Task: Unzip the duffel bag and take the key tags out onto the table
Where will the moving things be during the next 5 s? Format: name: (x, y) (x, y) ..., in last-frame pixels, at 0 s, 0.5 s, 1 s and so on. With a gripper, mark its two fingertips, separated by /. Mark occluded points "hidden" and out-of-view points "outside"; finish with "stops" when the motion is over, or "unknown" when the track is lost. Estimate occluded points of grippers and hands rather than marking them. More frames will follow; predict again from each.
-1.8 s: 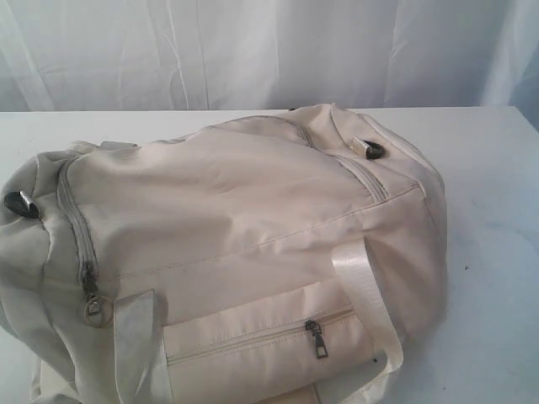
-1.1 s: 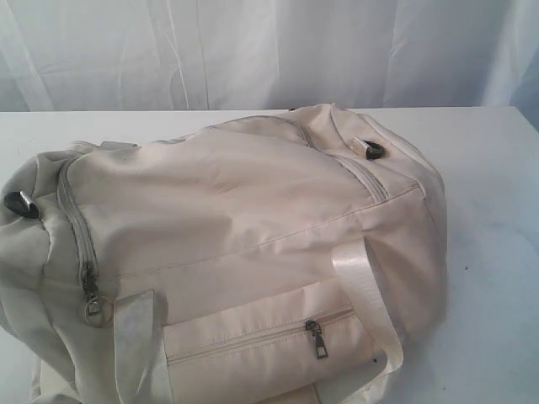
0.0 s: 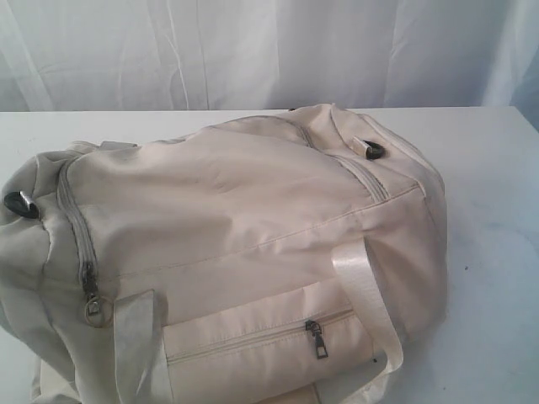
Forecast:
beige duffel bag: (219, 261) (219, 261) (219, 261) (219, 261) (219, 261) (219, 261) (219, 261) (219, 261) (220, 262) (225, 266) (233, 274)
robot's left gripper: outside outside outside (5, 281)/(47, 271) outside/(44, 262) outside/(45, 263) (1, 264)/(46, 256) (10, 281)/(40, 276) (17, 293)/(38, 288) outside outside
robot's right gripper: outside outside outside (491, 177)/(491, 177) (431, 191)/(431, 191) (430, 193)/(431, 193) (396, 152)/(476, 151) (369, 198)/(441, 195) (384, 218)/(414, 217) (390, 239)/(400, 238) (395, 279)/(405, 278)

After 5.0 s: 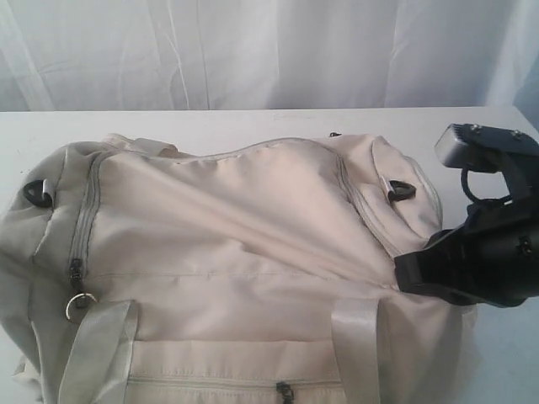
robot's left gripper: outside outside outside outside/(31, 293) (4, 284)/(43, 272) (21, 266)/(30, 261) (35, 231)/(44, 227) (34, 230)/(43, 226) (29, 221)/(37, 217) stops
robot's right gripper: (395, 279)/(405, 278) (385, 277)/(407, 274) (319, 113)/(377, 105) (179, 268)/(224, 225) (77, 320)/(115, 271) (57, 276)/(91, 242) (71, 296)/(102, 262) (73, 294)/(106, 264) (92, 273)/(101, 266) (83, 256)/(90, 251) (97, 215)/(104, 210)

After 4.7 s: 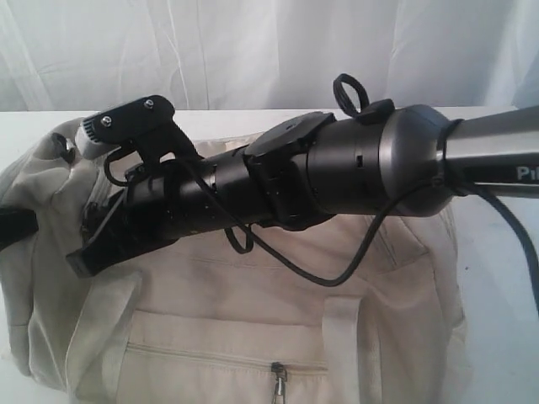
beige duffel bag: (232, 267) (232, 267) (232, 268) (232, 268) (232, 267) (232, 265) (226, 263) stops
robot's left gripper: (25, 219)/(34, 215) (31, 226)/(40, 224) (40, 235)/(49, 233) (42, 244)/(51, 243) (44, 251)/(53, 250) (43, 251)/(52, 249) (2, 209)/(12, 208) outside/(5, 205) outside/(40, 182) (48, 153)/(100, 176) (85, 167)/(93, 171)
robot's right gripper: (91, 230)/(99, 224) (102, 193)/(109, 189) (127, 146)/(128, 145) (107, 116)/(108, 115) (136, 86)/(137, 86) (152, 79)/(153, 79) (149, 79)/(150, 79) (145, 78)/(146, 78) (143, 79)/(144, 78) (138, 81)/(139, 81) (139, 81)/(139, 81)

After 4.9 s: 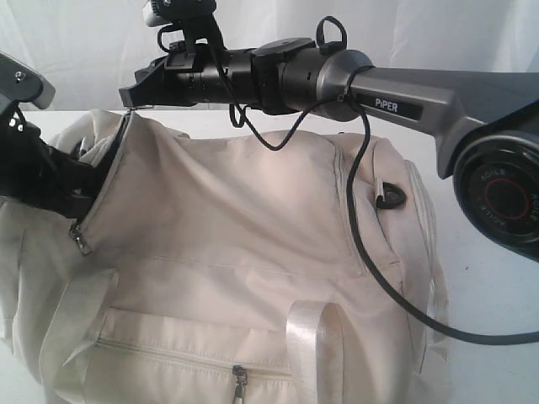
robot's left gripper: (80, 166)/(98, 174) (77, 152)/(86, 155) (27, 142)/(37, 143) (6, 178)/(17, 179) outside/(10, 174) outside/(7, 171) outside/(7, 170) outside/(5, 169) outside/(1, 165) outside/(14, 148) (33, 122)/(97, 168)
robot's right gripper: (138, 81)/(138, 81) (149, 78)/(149, 78) (161, 90)/(162, 90) (170, 102)/(171, 102) (219, 119)/(219, 118) (300, 104)/(300, 104) (356, 97)/(357, 97) (367, 122)/(368, 122) (370, 114)/(371, 114) (369, 112)/(369, 112) (363, 107)/(364, 107)

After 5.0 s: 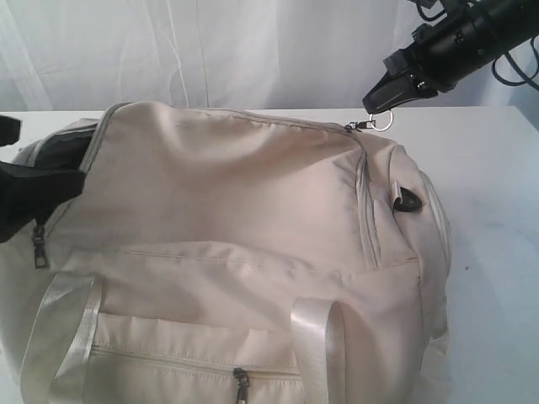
robot's left gripper: (23, 131)/(89, 172) (115, 83)/(168, 137) (243, 78)/(287, 120) (288, 112)/(332, 149) (288, 115)/(322, 140) (299, 125)/(303, 128) (294, 126)/(299, 129) (284, 127)/(289, 130) (279, 124)/(284, 127) (277, 121)/(282, 123) (270, 110)/(275, 112)
robot's right gripper: (364, 108)/(364, 108) (361, 104)/(361, 104) (361, 104)/(361, 104) (361, 104)/(361, 104) (361, 104)/(361, 104) (361, 105)/(362, 105) (378, 130)/(379, 130) (383, 145)/(384, 145) (397, 115)/(398, 115) (395, 147)/(396, 147) (377, 210)/(378, 210)

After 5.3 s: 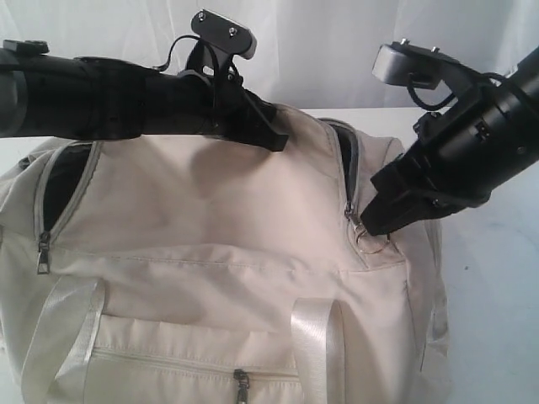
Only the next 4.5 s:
robot's left gripper: (265, 108)/(271, 110) (266, 90)/(271, 91) (255, 108)/(260, 109) (232, 132)/(237, 135) (167, 385)/(165, 395) outside outside (149, 375)/outside (29, 138)/(32, 141) outside
robot's right gripper: (366, 227)/(367, 227) (386, 304)/(387, 303) (359, 258)/(388, 237) (361, 192)/(402, 162) (350, 129)/(399, 115) (211, 307)/(250, 277) (208, 313)/(246, 282) (211, 304)/(246, 277) (216, 339)/(245, 299) (225, 333)/(239, 310)

